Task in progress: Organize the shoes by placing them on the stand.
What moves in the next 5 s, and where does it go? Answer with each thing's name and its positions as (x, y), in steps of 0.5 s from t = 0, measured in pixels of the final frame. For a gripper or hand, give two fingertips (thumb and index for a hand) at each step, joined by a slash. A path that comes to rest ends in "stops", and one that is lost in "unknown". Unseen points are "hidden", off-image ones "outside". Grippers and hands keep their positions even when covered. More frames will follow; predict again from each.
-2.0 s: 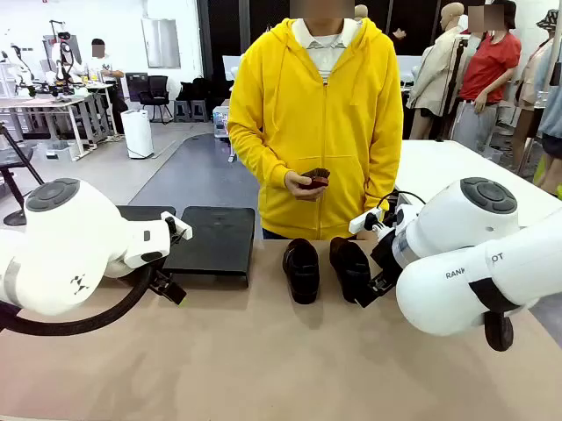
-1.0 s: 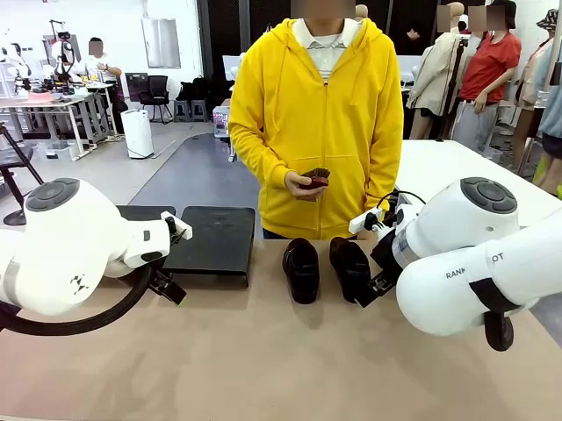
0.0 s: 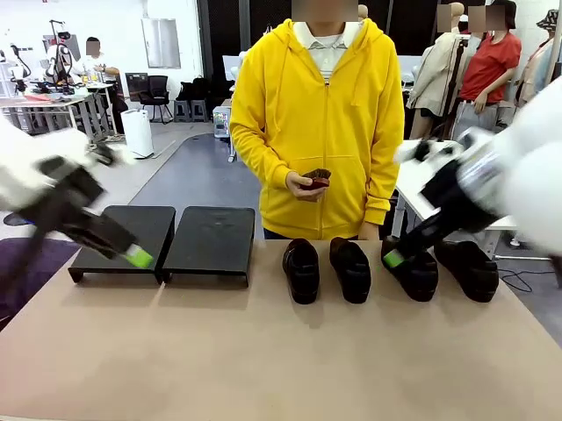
black leather shoe: (410, 268) (410, 268) (410, 268) (410, 268) (410, 268) (393, 248) (351, 198) (340, 188) stops
red-brown shoe brush: (315, 179) (315, 179) (316, 181) (318, 182) (322, 182) (317, 183) (300, 183) (302, 178) (308, 171) (314, 165) (304, 161)
hand on the left: (312, 182)/(325, 189) (312, 182)/(326, 189) (312, 183)/(326, 190) (314, 184)/(328, 191) (318, 184)/(333, 192) (312, 185)/(326, 193) (294, 185)/(308, 193) (295, 179)/(311, 182) (301, 172)/(320, 169) (307, 164)/(328, 156) (296, 159)/(313, 161)
hand on the right: (360, 238)/(367, 246) (360, 238)/(367, 246) (356, 230)/(361, 238) (376, 218)/(383, 229) (416, 231)/(430, 244) (401, 235)/(416, 245) (361, 183)/(372, 209) (351, 173)/(361, 201) stops
robot's left gripper: (147, 262)/(119, 255) outside outside stops
robot's right gripper: (422, 243)/(392, 260) outside/(551, 242) outside outside outside/(560, 242) (489, 222)/(449, 231) (519, 216)/(479, 219) outside outside (511, 256)/(463, 250) (452, 236)/(405, 230)

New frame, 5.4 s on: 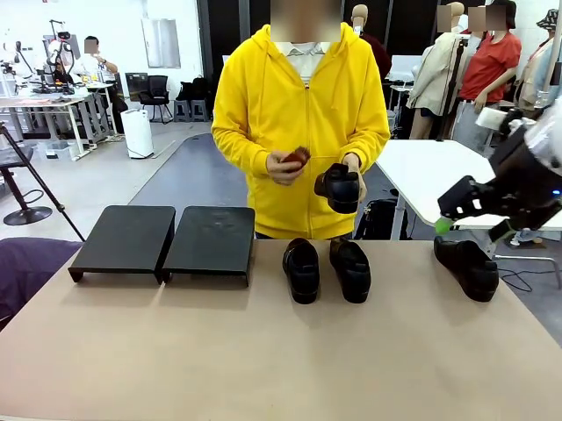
black leather shoe: (338, 188) (340, 192) (344, 189) (394, 218) (410, 256) (410, 267) stops
red-brown shoe brush: (295, 159) (296, 168) (298, 171) (306, 174) (313, 176) (316, 176) (315, 176) (309, 173) (302, 170) stops
hand on the left: (286, 155)/(301, 164) (291, 166)/(304, 177) (294, 170)/(305, 181) (302, 172)/(313, 183) (308, 175)/(319, 186) (310, 175)/(321, 186) (309, 174)/(321, 185) (305, 171)/(316, 182) (299, 169)/(311, 179) stops
hand on the right: (350, 172)/(360, 199) (353, 177)/(362, 206) (358, 175)/(366, 204) (410, 206)/(423, 226) (427, 249)/(439, 263) (427, 263)/(437, 276) (427, 241)/(442, 259) (383, 236)/(393, 246) (357, 236)/(364, 241) stops
robot's right gripper: (491, 239)/(442, 229) (475, 242)/(428, 234) (443, 244)/(401, 239) (489, 234)/(446, 229) outside outside outside (482, 231)/(441, 232) (388, 247)/(351, 251) (390, 247)/(352, 249) (343, 245)/(310, 242)

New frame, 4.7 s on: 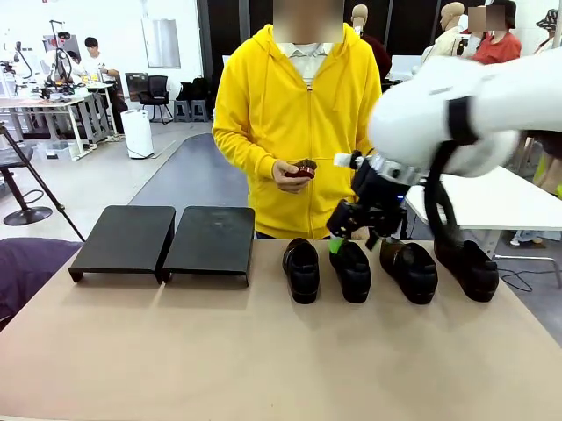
black leather shoe: (301, 270) (301, 270) (301, 270) (301, 270) (301, 270) (300, 271) (304, 276) (316, 288) (328, 301) (278, 321) (237, 334)
hand on the left: (298, 169)/(310, 179) (298, 169)/(310, 179) (299, 169)/(311, 178) (306, 168)/(316, 178) (314, 168)/(322, 178) (317, 169)/(326, 179) (314, 169)/(324, 179) (308, 168)/(319, 179) (302, 167)/(313, 179) outside outside
hand on the right: (354, 235)/(361, 242) (353, 236)/(360, 242) outside outside (374, 237)/(381, 244) (399, 227)/(406, 234) (432, 220)/(442, 229) (462, 238)/(474, 255) (492, 256)/(507, 280) (488, 257)/(501, 274) (481, 252)/(493, 263)
robot's right gripper: (369, 249)/(334, 249) (337, 244)/(305, 240) (338, 259)/(305, 254) (336, 267)/(303, 263) (333, 271)/(305, 268) (323, 274)/(312, 272) (317, 273)/(315, 273) (335, 255)/(333, 255) (360, 298)/(357, 298) (359, 303)/(357, 303) (247, 352)/(244, 352)

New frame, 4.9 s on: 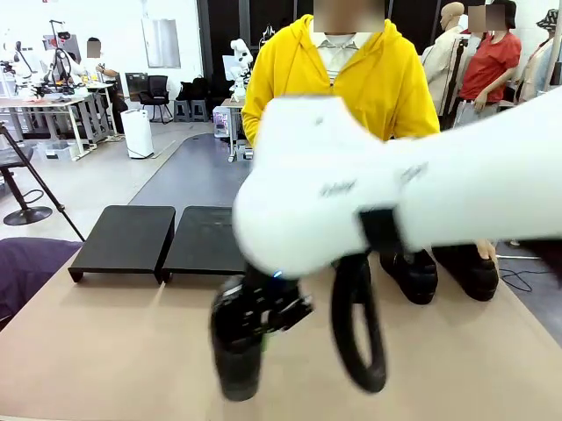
black leather shoe: (239, 338) (228, 318) (198, 334) (204, 338) (209, 348) stops
black leather shoe: (465, 266) (446, 235) hidden hidden hidden (346, 175) (345, 176) (343, 177) (342, 177) (345, 178) (351, 173)
red-brown shoe brush: hidden (308, 170) (307, 170) (303, 169) (297, 167) hidden hidden hidden (321, 143) (330, 155) (335, 150)
hand on the left: outside (302, 168)/(313, 179) (305, 170)/(314, 180) (300, 168)/(310, 179) (292, 167)/(305, 175) outside outside outside (314, 145)/(330, 138) (327, 153)/(345, 146) (333, 146)/(351, 140)
hand on the right: (485, 258)/(496, 269) (466, 227)/(479, 236) outside outside outside (360, 163)/(367, 190) (358, 163)/(366, 192) (355, 163)/(364, 193) (353, 162)/(363, 194) (357, 164)/(365, 195) (364, 159)/(373, 190)
robot's left gripper: outside outside outside outside outside outside outside outside outside outside (97, 236)/(69, 245)
robot's right gripper: (265, 346)/(263, 346) (243, 328)/(242, 328) (215, 343)/(213, 343) (218, 348)/(215, 348) (228, 346)/(203, 344) (271, 319)/(211, 321) (480, 293)/(431, 294) (560, 268)/(541, 258) outside/(543, 263) stops

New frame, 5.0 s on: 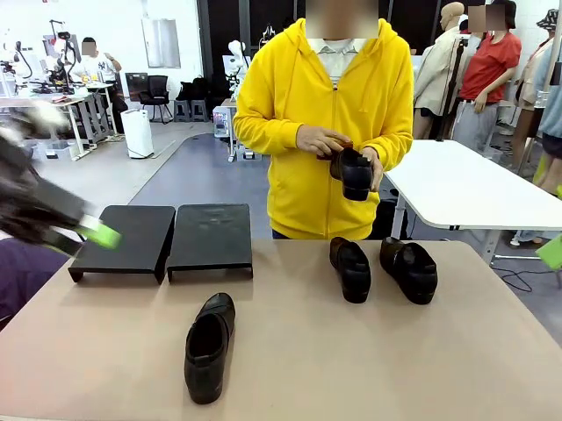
black leather shoe: (209, 348) (209, 348) (209, 348) (209, 348) (209, 348) (209, 348) (209, 348) (210, 349) (211, 346) (196, 333) (172, 314)
black leather shoe: (351, 173) (346, 166) (347, 166) (346, 165) stops
red-brown shoe brush: (335, 150) (333, 142) (331, 140) stops
hand on the left: (333, 146)/(351, 140) (331, 139)/(350, 132) (329, 137)/(346, 132) (328, 137)/(346, 131) (328, 136)/(346, 129) (325, 136)/(343, 130) stops
hand on the right: (364, 159)/(373, 190) (359, 153)/(365, 184) (360, 153)/(367, 184) (359, 152)/(366, 184) stops
robot's left gripper: (97, 236)/(69, 245) (236, 317)/(195, 319) (246, 304)/(203, 306) (246, 315)/(202, 321) (251, 323)/(205, 334) (252, 341)/(208, 345) (255, 342)/(215, 345) (241, 348)/(222, 349) (231, 348)/(228, 348) (237, 335)/(234, 335) (205, 308)/(202, 308)

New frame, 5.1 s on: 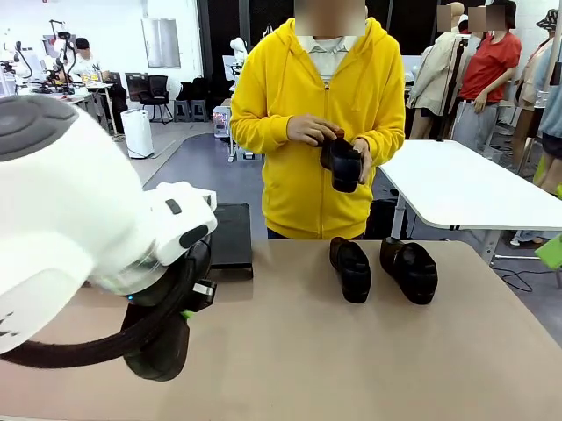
black leather shoe: (168, 310) (131, 275) (95, 239) (33, 252) (37, 256) (64, 216) (84, 211) (93, 223) (97, 230) stops
robot's left gripper: (194, 308)/(191, 308) (210, 318)/(206, 317) (114, 249)/(111, 248) (41, 255)/(39, 255) (46, 259)/(43, 259) (78, 216)/(76, 216) (96, 212)/(94, 212) (105, 223)/(103, 223) (105, 227)/(103, 226) (114, 223)/(94, 221) (124, 215)/(89, 209)

